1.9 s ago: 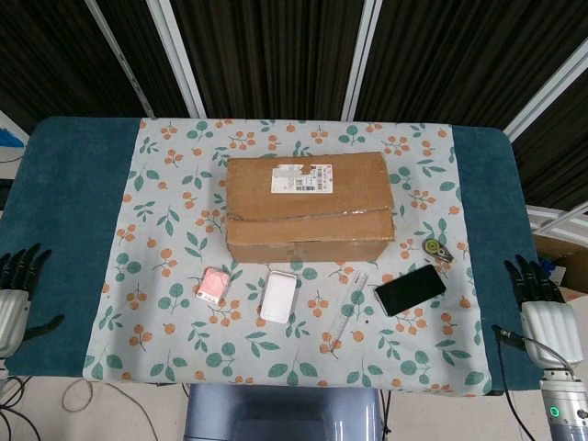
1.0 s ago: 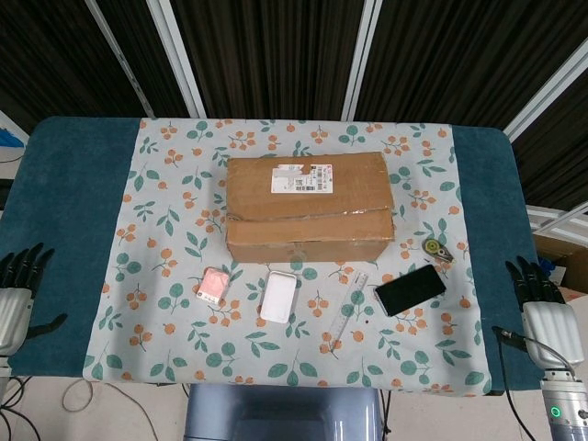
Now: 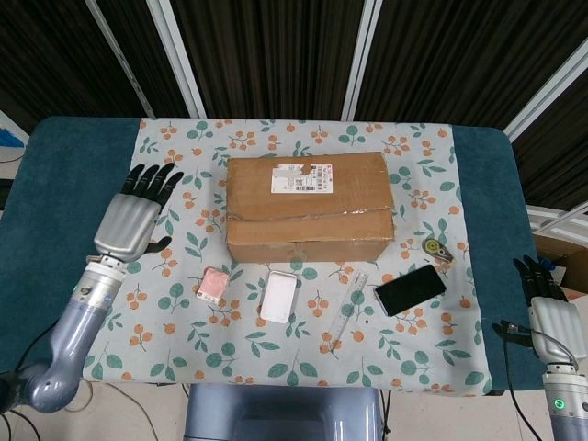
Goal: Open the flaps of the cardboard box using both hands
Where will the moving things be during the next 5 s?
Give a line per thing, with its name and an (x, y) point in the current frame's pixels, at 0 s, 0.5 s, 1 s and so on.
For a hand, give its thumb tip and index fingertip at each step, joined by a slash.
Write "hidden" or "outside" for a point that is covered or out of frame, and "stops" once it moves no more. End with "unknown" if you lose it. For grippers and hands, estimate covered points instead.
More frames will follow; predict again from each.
brown cardboard box: (310, 208) (310, 208) (310, 208) (310, 208) (310, 208) (310, 194) (309, 189) (309, 194) (310, 208) stops
left robot hand: (170, 239)/(182, 174) (206, 228)/(223, 167) (236, 220)/(257, 164) (252, 212)/(274, 159) (252, 173)/(272, 118) (262, 140)/(286, 83) (272, 133)/(290, 82) (284, 134)/(301, 89) (292, 152)/(316, 107) (164, 202)/(168, 130) (88, 279)/(76, 210)

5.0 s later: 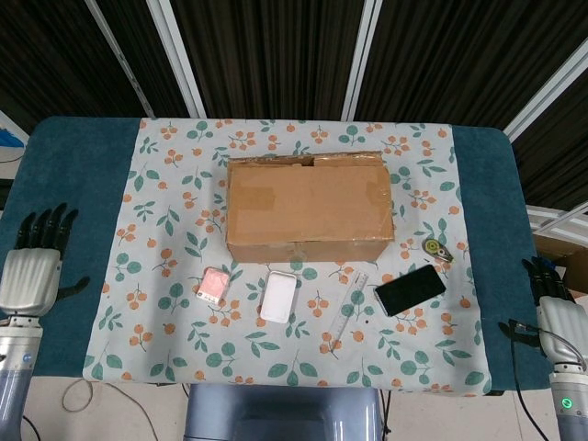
left robot hand: (88, 279)/(76, 210) (85, 292)/(69, 225) (85, 296)/(67, 231) (84, 294)/(67, 229) (85, 293)/(67, 228) (84, 291)/(65, 227) (85, 291)/(66, 226) stops
right robot hand: (499, 323)/(523, 260) (491, 282)/(502, 225) (458, 220)/(450, 183) (414, 169)/(395, 152) (384, 177)/(373, 158) (380, 172)/(370, 158) (377, 175)/(369, 163) (373, 175)/(365, 165) (366, 169)/(356, 161) (360, 173)/(350, 163) (354, 180)/(342, 170)

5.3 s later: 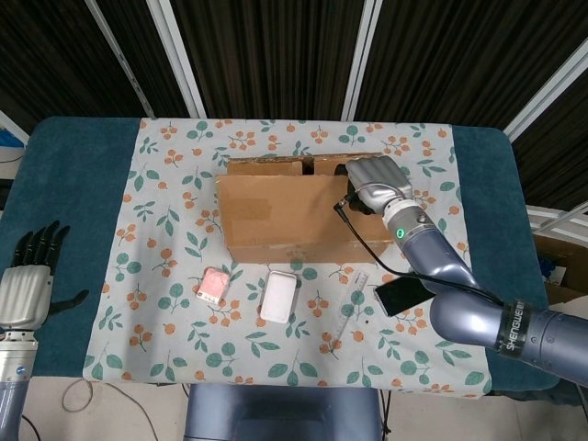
brown cardboard box: (309, 209) (309, 209) (309, 209) (309, 218) (309, 232) stops
left robot hand: (87, 292)/(70, 227) (87, 292)/(70, 227) (88, 293)/(70, 227) (89, 293)/(71, 228) (88, 293)/(71, 228) (89, 293)/(71, 228) (91, 295)/(76, 230) (134, 262)/(140, 211) (187, 221)/(220, 186) (267, 220)/(305, 198) (304, 233)/(334, 214)
right robot hand: (350, 185)/(337, 175) (345, 204)/(331, 194) (342, 234)/(328, 224) (348, 250)/(335, 239) (359, 255)/(346, 243) (437, 261)/(431, 203) (502, 293)/(512, 227) (513, 298)/(529, 233) (512, 296)/(531, 232) stops

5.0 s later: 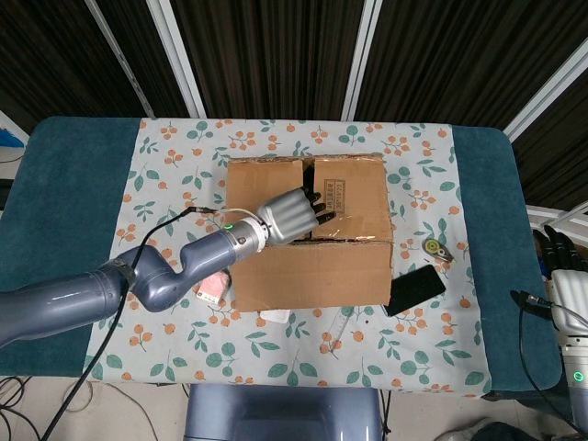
brown cardboard box: (309, 232) (309, 232) (309, 232) (299, 232) (298, 230) (294, 228) (287, 226) (290, 231) stops
left robot hand: (304, 233)/(334, 214) (311, 238)/(344, 221) (306, 236)/(334, 220) (296, 233)/(323, 211) (274, 218)/(301, 192) (229, 206)/(255, 178) (165, 200)/(191, 175) (126, 221)/(157, 174) (85, 261)/(84, 193) (64, 291)/(33, 223) (64, 296)/(30, 232)
right robot hand: (511, 292)/(534, 231) (511, 290)/(534, 231) (510, 290)/(532, 231) (509, 291)/(529, 232) (507, 291)/(526, 232) (505, 292)/(524, 234) (504, 293)/(524, 234) (505, 293)/(523, 234) (504, 293)/(523, 233) (478, 277)/(496, 212) (410, 238)/(420, 171)

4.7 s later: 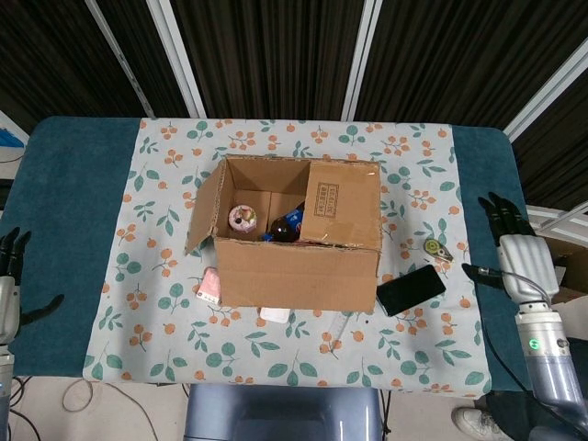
brown cardboard box: (293, 232) (293, 232) (293, 232) (293, 232) (293, 232) (293, 232) (293, 232) (293, 231) (297, 228) (323, 216) (326, 218)
left robot hand: (62, 297)/(29, 232) (64, 296)/(30, 232) (68, 296)/(34, 232) (70, 296)/(36, 232) (68, 296)/(35, 232) (69, 296)/(36, 232) (70, 297)/(37, 232) (70, 297)/(38, 232) (71, 298)/(40, 232) stops
right robot hand: (462, 266)/(479, 198) (375, 220)/(380, 152) (323, 234)/(312, 190) (296, 242)/(281, 209) (300, 240)/(286, 209) (306, 238)/(293, 208) (314, 231)/(300, 200) (328, 217)/(318, 183) (350, 201)/(342, 166) (376, 190)/(369, 155) (393, 195)/(385, 164)

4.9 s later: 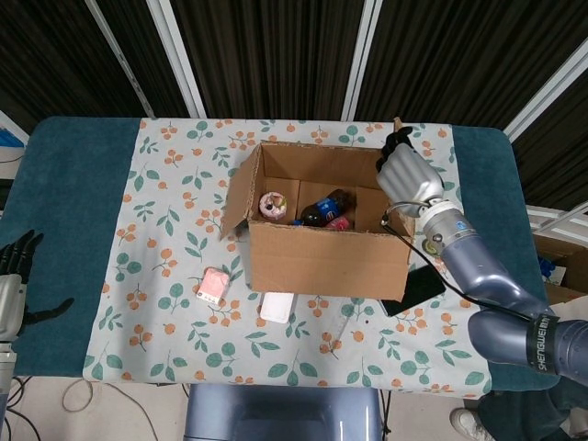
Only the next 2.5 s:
left robot hand: (73, 300)/(43, 234) (74, 300)/(44, 234) (74, 300)/(44, 234) (73, 301)/(44, 235) (71, 308)/(48, 242) (62, 321)/(47, 255)
right robot hand: (386, 196)/(378, 164) (420, 193)/(413, 161) (452, 201)/(449, 164) (478, 221)/(483, 172) (492, 257)/(504, 191) (526, 315)/(537, 252)

